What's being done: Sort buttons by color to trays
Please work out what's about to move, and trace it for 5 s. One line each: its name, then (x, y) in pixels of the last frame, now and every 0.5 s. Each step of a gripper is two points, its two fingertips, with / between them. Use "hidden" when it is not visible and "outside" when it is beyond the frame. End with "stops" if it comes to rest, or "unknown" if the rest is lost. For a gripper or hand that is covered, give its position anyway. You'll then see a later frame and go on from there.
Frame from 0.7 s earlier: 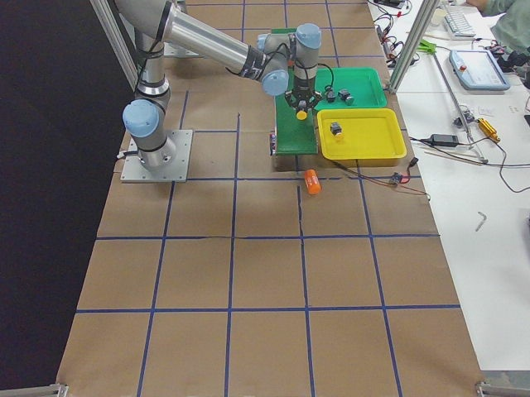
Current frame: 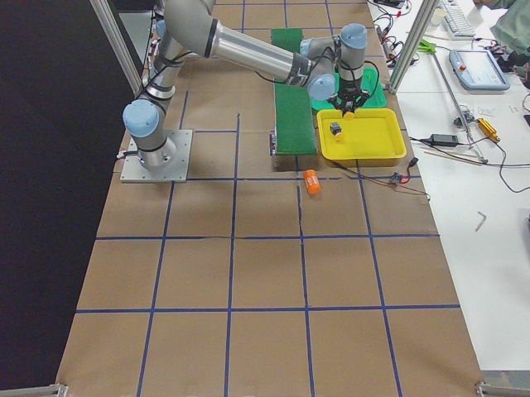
yellow push button: (349, 112) (355, 121) (359, 127) stops
orange cylinder: hidden hidden hidden hidden (291, 97) (292, 105) (293, 113) (293, 122) (294, 130) (294, 140) (295, 162)
robot's right gripper: (343, 114)/(351, 113) (359, 124)/(368, 123) (345, 115)/(366, 113) (311, 99)/(333, 102) (290, 89)/(313, 92) (282, 66)/(305, 70) (286, 55)/(301, 68) (286, 53)/(290, 70) (276, 48)/(275, 64) (279, 48)/(278, 64) (287, 46)/(286, 63)

